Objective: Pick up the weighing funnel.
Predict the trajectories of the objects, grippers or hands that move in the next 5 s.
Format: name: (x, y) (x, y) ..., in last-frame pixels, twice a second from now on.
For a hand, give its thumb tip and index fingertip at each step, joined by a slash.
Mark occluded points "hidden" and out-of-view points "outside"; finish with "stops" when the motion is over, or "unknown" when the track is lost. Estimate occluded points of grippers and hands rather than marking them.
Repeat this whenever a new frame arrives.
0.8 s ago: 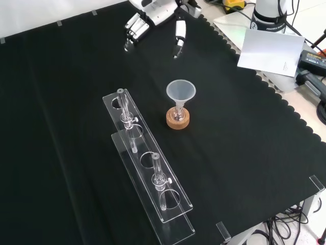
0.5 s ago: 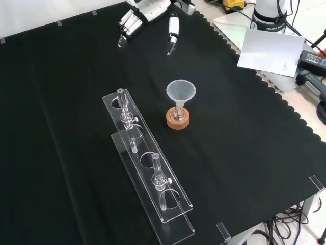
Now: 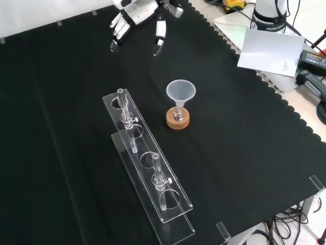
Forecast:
white five-fingered robot hand: (155, 55)/(113, 50) (145, 71)/(106, 69) (137, 85)/(101, 86) (137, 93)/(102, 96) (138, 96)/(103, 99) (138, 99)/(104, 102) (138, 101)/(104, 103) (137, 102)/(105, 104) (137, 103)/(106, 104) (137, 104)/(107, 104) (136, 102)/(108, 102)

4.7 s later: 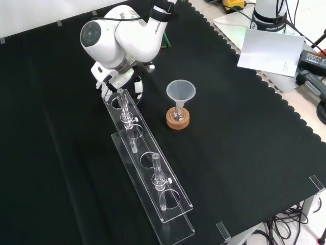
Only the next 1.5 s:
clear glass weighing funnel: (126, 111) (126, 108) (126, 104) (125, 101)
white five-fingered robot hand: (137, 104)/(107, 104) (136, 101)/(109, 101) (136, 98)/(110, 97) (135, 95)/(112, 94)

